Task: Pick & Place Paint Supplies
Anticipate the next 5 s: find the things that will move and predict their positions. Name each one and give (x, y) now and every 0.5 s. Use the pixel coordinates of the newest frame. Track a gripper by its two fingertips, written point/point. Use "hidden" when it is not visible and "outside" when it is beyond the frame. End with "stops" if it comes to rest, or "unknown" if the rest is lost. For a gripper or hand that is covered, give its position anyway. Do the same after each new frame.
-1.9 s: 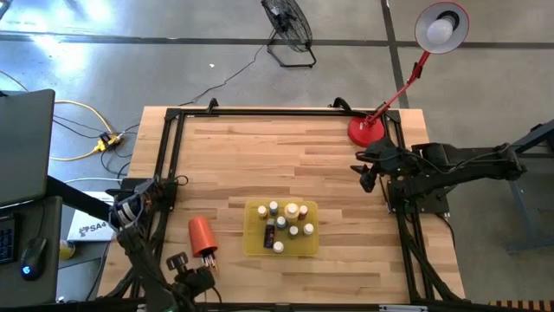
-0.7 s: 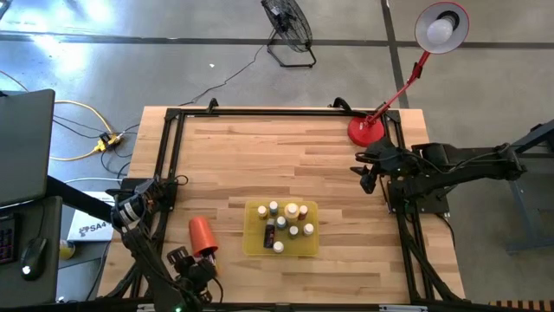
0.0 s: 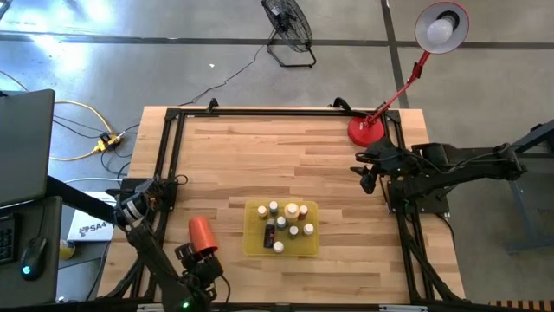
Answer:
robot's left gripper: (200, 256)/(205, 266) (207, 248)/(212, 257) (211, 254)/(215, 264) (220, 269)/(224, 280) (221, 262)/(224, 273) (215, 271)/(219, 280) (215, 276)/(216, 277) (222, 266)/(222, 267) (217, 263)/(217, 263) (220, 264)/(220, 264) (214, 269)/(214, 269)
robot's right gripper: (351, 168)/(355, 160) (352, 169)/(356, 160) (352, 169)/(357, 161) (352, 168)/(356, 161) (352, 168)/(356, 161) (352, 168)/(356, 161) (352, 168)/(356, 161) (352, 162)/(358, 155) (354, 157)/(360, 150) stops

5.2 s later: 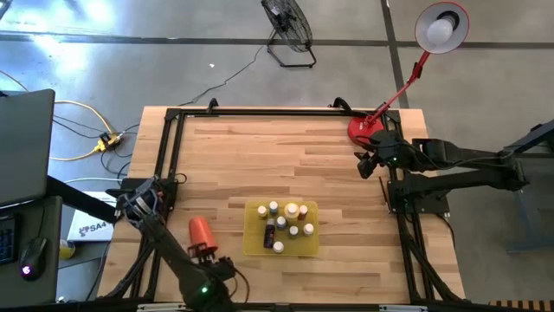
robot's left gripper: (205, 271)/(205, 271) (186, 270)/(186, 270) (201, 275)/(201, 275) (195, 278)/(195, 279) (203, 259)/(207, 270) (199, 247)/(202, 254) (202, 244)/(204, 251) (195, 236)/(198, 242) (193, 236)/(194, 238) (189, 240)/(189, 240) (182, 251)/(182, 251)
robot's right gripper: (355, 153)/(361, 147) (353, 152)/(360, 146) (352, 157)/(358, 151) (350, 165)/(356, 159) stops

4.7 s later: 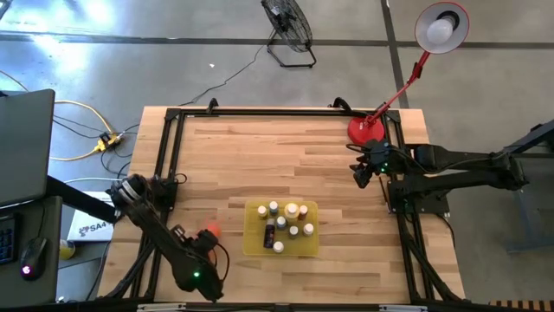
orange cup with paintbrushes: (205, 241) (196, 247) (194, 248) (200, 238) (205, 228) (211, 218) (212, 220) stops
robot's left gripper: (188, 246)/(188, 246) (178, 253)/(178, 253) (183, 246)/(183, 246) (206, 223)/(206, 223) (199, 220)/(199, 220) (200, 217)/(200, 217) (202, 221)/(202, 221) stops

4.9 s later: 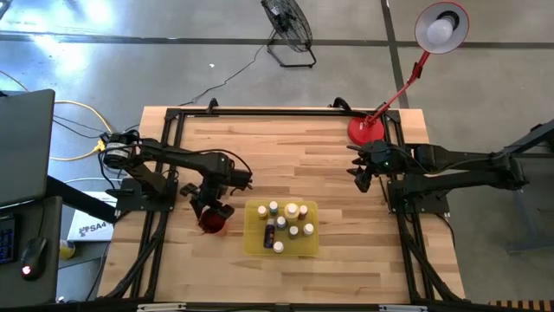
robot's left gripper: (199, 219)/(204, 222) (199, 220)/(205, 223) (201, 219)/(206, 223) (200, 219)/(205, 222) (204, 219)/(209, 222) (204, 217)/(210, 221) (202, 217)/(212, 223) (203, 218)/(212, 223) (200, 210)/(209, 217) (208, 195)/(217, 203) (223, 138)/(232, 148)

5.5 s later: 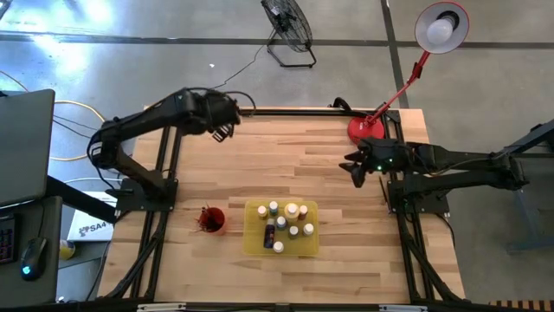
thin black paintbrush: (384, 195) (384, 195) (384, 195) (384, 195) (384, 195) (384, 195) (384, 195) (384, 195) (381, 195) (370, 195) (366, 199)
robot's left gripper: (202, 107)/(212, 115) (193, 95)/(202, 104) (208, 99)/(217, 108) (224, 96)/(233, 104) (220, 93)/(228, 103) stops
robot's right gripper: (340, 165)/(344, 158) (338, 156)/(344, 152) (354, 173)/(361, 171) (370, 178)/(371, 178) (370, 183)/(370, 183) (378, 173)/(378, 173) (382, 171)/(382, 171) (387, 177)/(387, 177) (380, 181)/(380, 181) (361, 180)/(362, 180) (364, 180)/(364, 180)

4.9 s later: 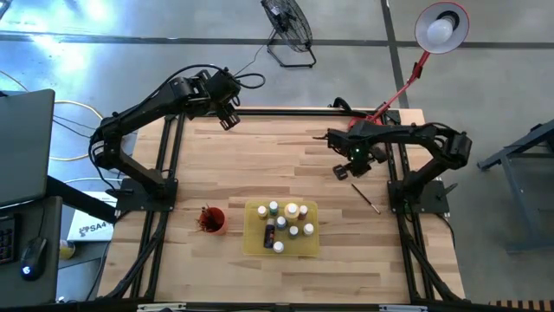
thin black paintbrush: (366, 198) (364, 203) (364, 202) hidden hidden hidden hidden hidden (353, 188) (350, 184) (347, 181)
robot's left gripper: (221, 92)/(228, 103) (221, 92)/(228, 103) (221, 93)/(228, 103) (222, 94)/(229, 104) (222, 94)/(229, 104) (222, 94)/(229, 104) (221, 93)/(228, 104) (216, 90)/(222, 98) (205, 97)/(205, 98) (209, 111)/(209, 111) (208, 136)/(208, 136)
robot's right gripper: (358, 177)/(358, 177) (374, 193)/(375, 191) (374, 211)/(378, 205) (376, 215)/(380, 208) (377, 217)/(381, 212) (375, 217)/(378, 214) (380, 218)/(380, 218) (379, 211)/(379, 211) (371, 201)/(371, 201) (367, 189)/(367, 189) (365, 182)/(365, 182)

